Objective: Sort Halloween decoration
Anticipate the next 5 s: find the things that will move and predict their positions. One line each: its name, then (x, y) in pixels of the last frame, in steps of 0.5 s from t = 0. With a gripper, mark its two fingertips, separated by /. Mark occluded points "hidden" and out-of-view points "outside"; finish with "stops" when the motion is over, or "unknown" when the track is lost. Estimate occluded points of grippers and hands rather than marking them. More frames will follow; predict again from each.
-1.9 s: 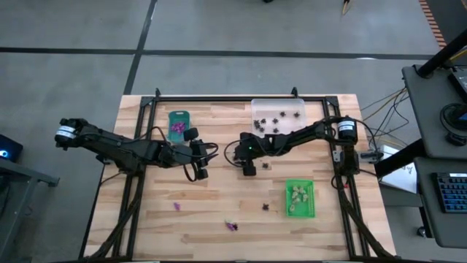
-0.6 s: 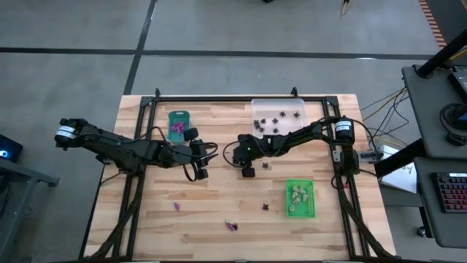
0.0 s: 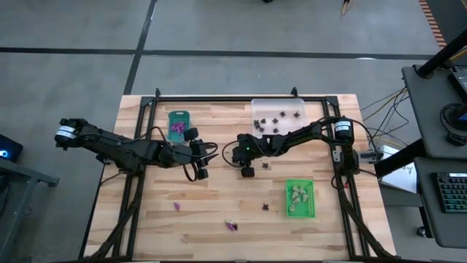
black toy spider: hidden hidden hidden (240, 161) (239, 160) (239, 161) (238, 160) (238, 159) (237, 157) (237, 156) (248, 134)
robot's left gripper: (216, 147)/(218, 153) (217, 147)/(218, 153) (217, 149)/(219, 155) (224, 154)/(225, 159) stops
robot's right gripper: (233, 160)/(233, 158) (233, 158)/(233, 155) (237, 156)/(237, 156) (238, 162)/(237, 159) (234, 160)/(231, 150) (235, 161)/(232, 150) (236, 161)/(233, 152) (236, 159)/(234, 154) (236, 159)/(234, 154) (236, 157)/(235, 153) (245, 138)/(244, 134)

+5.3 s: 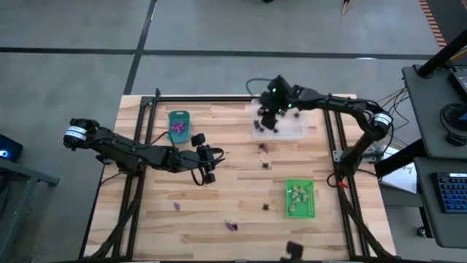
black toy spider: (260, 112) hidden hidden hidden hidden hidden hidden hidden hidden hidden (272, 113)
robot's left gripper: (223, 152)/(225, 158) (223, 152)/(225, 158) (223, 152)/(225, 158) (214, 159)/(217, 164) (189, 189)/(194, 191) (174, 206)/(182, 207) (171, 203)/(179, 205) (173, 204)/(180, 206) (177, 205)/(179, 206) (185, 195)/(186, 196) (191, 166)/(193, 167)
robot's right gripper: (258, 115)/(259, 110) (270, 113)/(274, 110) (271, 112)/(276, 107) (267, 115)/(272, 109) (263, 125)/(266, 118) (262, 127)/(265, 120) (261, 131)/(263, 124) (261, 131)/(263, 124) (261, 131)/(263, 124) (260, 135)/(262, 127) (258, 152)/(259, 143)

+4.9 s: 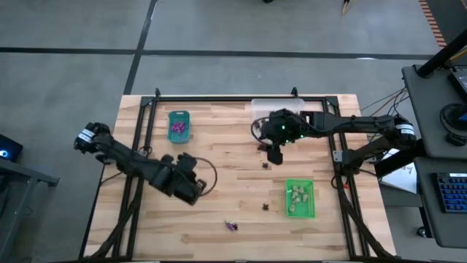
robot's left gripper: (191, 171)/(193, 172) (192, 144)/(193, 145) (185, 127)/(185, 128) (183, 121)/(184, 122) (183, 119)/(183, 119) (184, 119)/(185, 120) (182, 117)/(186, 120) (183, 120)/(187, 123) (209, 131)/(212, 136) (231, 156)/(232, 162) (249, 163)/(250, 169)
robot's right gripper: (258, 148)/(259, 140) (261, 163)/(261, 154) (264, 170)/(263, 161) (264, 170)/(263, 161) (264, 170)/(263, 161) (265, 171)/(265, 161) (265, 171)/(265, 161) (267, 173)/(268, 164) (269, 191)/(271, 183) (276, 193)/(279, 185) (274, 181)/(275, 172)

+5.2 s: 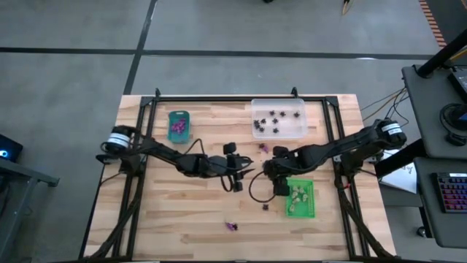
robot's left gripper: (253, 161)/(254, 167) (257, 161)/(258, 164) (258, 160)/(259, 162) (258, 162)/(258, 164) (257, 158)/(257, 160) (240, 149)/(241, 151) (236, 148)/(237, 150) (236, 148)/(237, 150) (236, 148)/(237, 150) (249, 158)/(249, 160) (262, 160)/(263, 162)
robot's right gripper: (271, 179)/(271, 170) (266, 173)/(266, 164) (266, 168)/(267, 159) (264, 166)/(265, 158) (266, 168)/(267, 160) (264, 171)/(265, 163) (263, 169)/(263, 164) (263, 166)/(263, 165) (263, 163)/(263, 163) (270, 161)/(270, 161) (271, 163)/(271, 163)

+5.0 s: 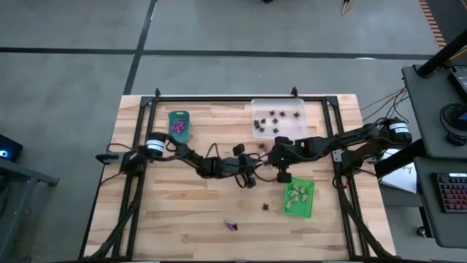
robot's left gripper: (262, 160)/(263, 162) (267, 163)/(268, 165) (265, 164)/(266, 166) (264, 165)/(264, 166) (265, 166)/(266, 168) (256, 167)/(256, 168) (258, 167)/(258, 169) (258, 167)/(258, 169) (258, 167)/(258, 169) (254, 166)/(254, 168) (240, 158)/(240, 160)
robot's right gripper: (271, 163)/(271, 163) (271, 163)/(271, 163) (269, 163)/(270, 158) (266, 166)/(267, 160) (266, 166)/(267, 160) (264, 169)/(265, 163) (262, 169)/(263, 163) (261, 168)/(262, 164) (261, 168)/(261, 166) stops

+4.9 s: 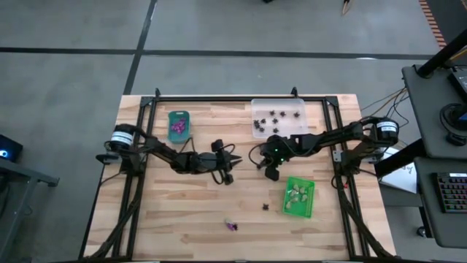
robot's left gripper: (241, 158)/(242, 160) (242, 161)/(243, 163) (252, 165)/(252, 166) (251, 164)/(252, 166) (251, 164)/(251, 166) (251, 164)/(251, 166) (251, 164)/(252, 166) (254, 165)/(255, 167) stops

